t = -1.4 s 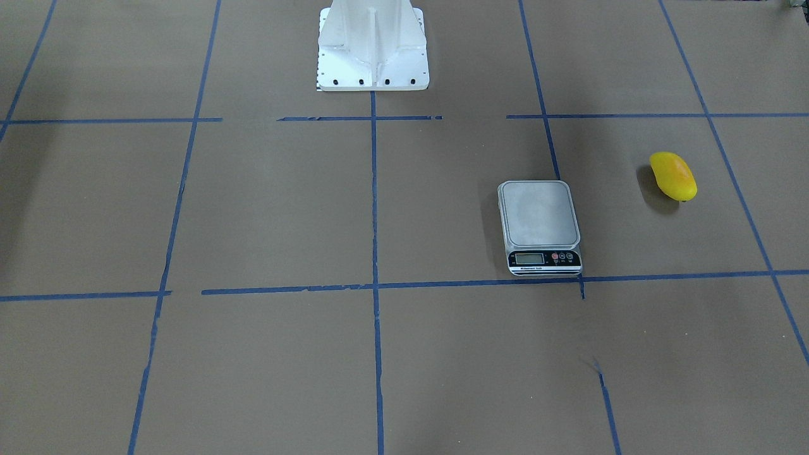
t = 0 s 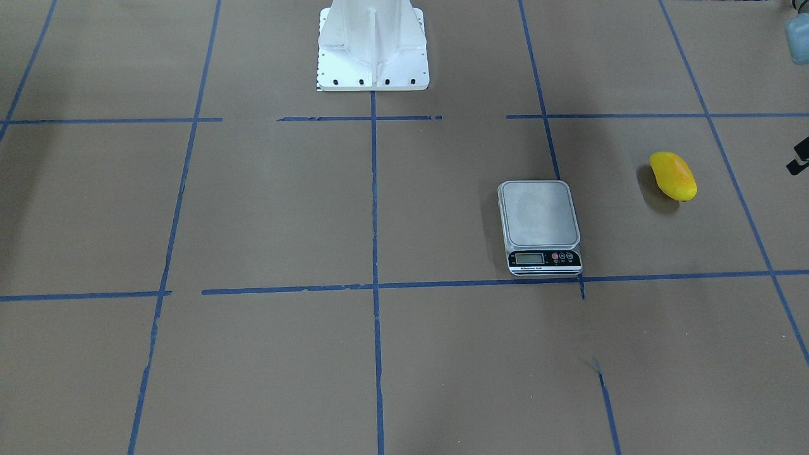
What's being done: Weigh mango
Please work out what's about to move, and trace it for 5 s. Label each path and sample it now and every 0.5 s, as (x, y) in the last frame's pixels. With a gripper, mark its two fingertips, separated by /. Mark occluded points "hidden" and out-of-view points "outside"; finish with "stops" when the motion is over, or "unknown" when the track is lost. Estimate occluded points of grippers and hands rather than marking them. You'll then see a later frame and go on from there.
yellow mango: (674, 176) (674, 176) (674, 176) (672, 174) (669, 172) (662, 173) (622, 191) (585, 207) (568, 210) (550, 213) (547, 214)
robot's left gripper: outside/(792, 171) (749, 174)/(710, 178) (706, 178)/(669, 183) (692, 178)/(656, 183) (685, 177)/(651, 181) (674, 171)/(648, 173) (653, 182)/(623, 185) (588, 210)/(558, 212) (557, 215)/(530, 216) (567, 213)/(525, 214) (636, 205)/(588, 205)

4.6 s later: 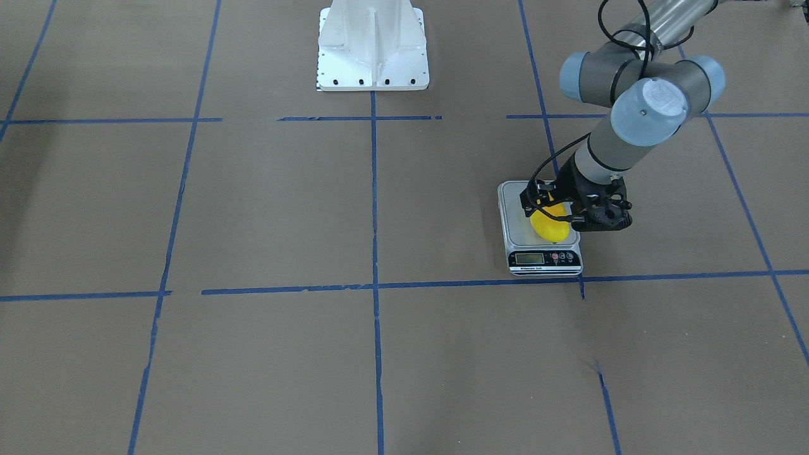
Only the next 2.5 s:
robot's left gripper: (570, 212)/(527, 213) (659, 206)/(608, 205) outside/(796, 189) outside outside outside

